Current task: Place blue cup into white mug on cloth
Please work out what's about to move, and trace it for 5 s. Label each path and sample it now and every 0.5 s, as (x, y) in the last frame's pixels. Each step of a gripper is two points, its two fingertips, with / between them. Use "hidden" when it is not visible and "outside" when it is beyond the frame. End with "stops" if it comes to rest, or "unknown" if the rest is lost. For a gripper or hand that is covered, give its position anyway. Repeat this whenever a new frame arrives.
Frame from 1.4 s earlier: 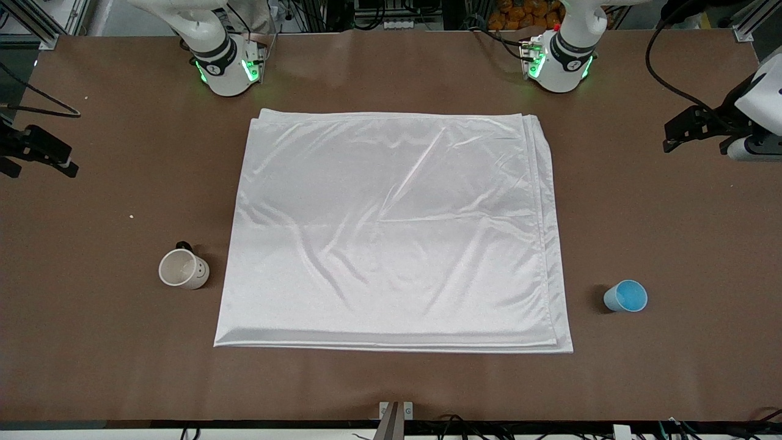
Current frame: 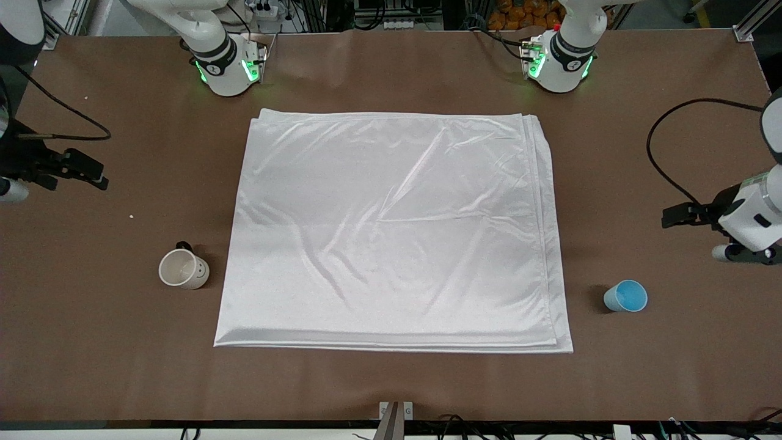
white mug: (184, 269) (184, 269) (184, 269) (184, 269) (184, 271) (181, 276) (213, 273) (253, 266) (293, 260) (353, 248) (391, 246)
blue cup: (626, 297) (626, 297) (626, 297) (626, 297) (626, 297) (629, 300) (610, 295) (585, 288) (561, 281) (539, 274) (528, 269)
robot's left gripper: (664, 225)/(710, 226) (642, 264)/(681, 265) (629, 292)/(666, 293) (624, 299)/(659, 299) (625, 301)/(652, 302) (638, 302)/(640, 302) (642, 300)/(644, 300) (624, 294)/(626, 294) (571, 281)/(573, 280) (549, 274)/(551, 273) (539, 268)/(541, 267)
robot's right gripper: (58, 186)/(105, 186) (116, 207)/(154, 207) (149, 222)/(183, 222) (161, 238)/(193, 238) (166, 249)/(189, 248) (175, 255)/(184, 255) (184, 260)/(190, 260) (218, 252)/(226, 252) (290, 233)/(297, 233) (352, 221)/(359, 221) (389, 220)/(396, 220)

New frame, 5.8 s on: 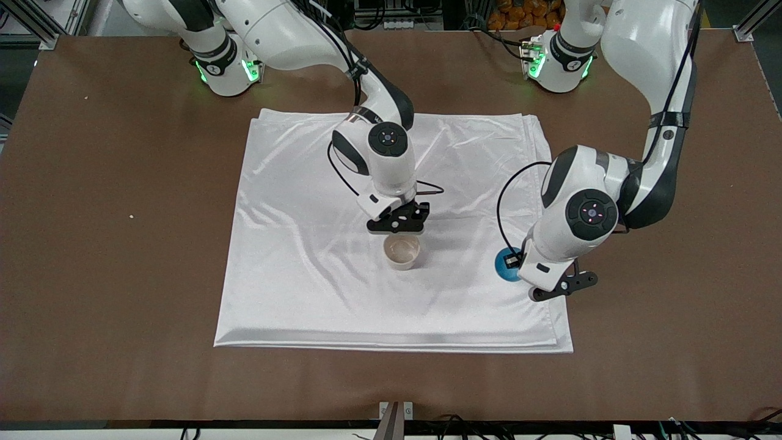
blue cup: (510, 264) (475, 256) (441, 249) (407, 241) (403, 245) stops
robot's left gripper: (521, 262)/(523, 262) (497, 255)/(499, 254) (440, 233)/(442, 232) (420, 236)/(421, 236) (414, 243)/(415, 243) (413, 243)/(415, 242) (410, 241)/(412, 240) (408, 245)/(415, 242) (399, 252)/(428, 243) (473, 291)/(506, 278) (559, 312)/(595, 302)
robot's right gripper: (393, 226)/(411, 226) (376, 214)/(413, 217) (320, 192)/(363, 198) (237, 174)/(286, 177) (152, 169)/(204, 170) (90, 188)/(141, 188) (82, 204)/(130, 205) (76, 200)/(124, 201) (75, 200)/(123, 200) (68, 191)/(117, 191) (69, 177)/(119, 176)

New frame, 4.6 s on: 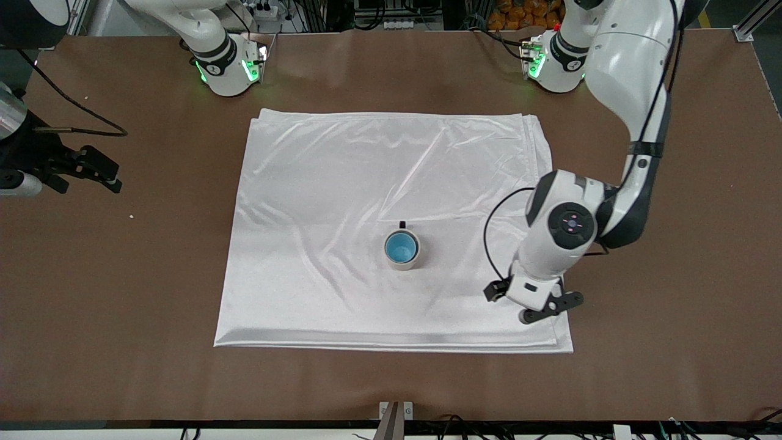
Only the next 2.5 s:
robot's left gripper: (494, 298)/(528, 286) (565, 312)/(601, 304) (610, 303)/(648, 296) (671, 226)/(719, 220) (690, 165)/(745, 162) (682, 130)/(737, 130)
robot's right gripper: (68, 189)/(117, 189) (69, 176)/(119, 174) (71, 171)/(120, 168) stops

